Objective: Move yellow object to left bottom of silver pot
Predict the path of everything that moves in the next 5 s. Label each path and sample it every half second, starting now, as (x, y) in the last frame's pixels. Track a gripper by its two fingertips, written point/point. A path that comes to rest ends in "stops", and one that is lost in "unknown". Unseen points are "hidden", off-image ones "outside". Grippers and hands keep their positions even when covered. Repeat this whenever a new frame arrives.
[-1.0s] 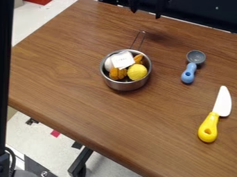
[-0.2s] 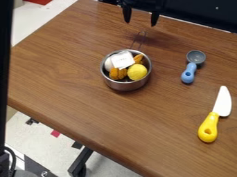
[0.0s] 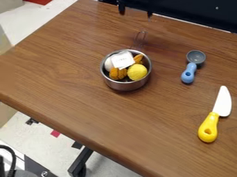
yellow toy corn: (137, 72) (137, 72) (137, 72) (137, 72) (137, 72) (137, 72) (137, 72) (136, 70) (135, 69) (135, 54) (133, 35)
black robot gripper: (122, 15)/(149, 17) (123, 18)/(150, 16) (121, 37)/(146, 28) (123, 59)/(146, 47) (127, 76)/(147, 61) (126, 79)/(145, 65) (126, 80)/(144, 66) (127, 78)/(143, 65) (127, 76)/(142, 65) (127, 62)/(141, 50) (124, 43)/(140, 33)

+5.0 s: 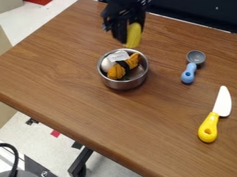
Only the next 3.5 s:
yellow toy corn: (133, 35) (120, 24) (95, 45) (76, 66) (78, 84) (83, 89) stops
black robot gripper: (124, 43)/(140, 33) (111, 32)/(129, 23) (85, 51)/(105, 45) (66, 69)/(87, 68) (67, 86)/(89, 87) (70, 88)/(94, 92) (62, 75)/(94, 78) (59, 57)/(92, 57)

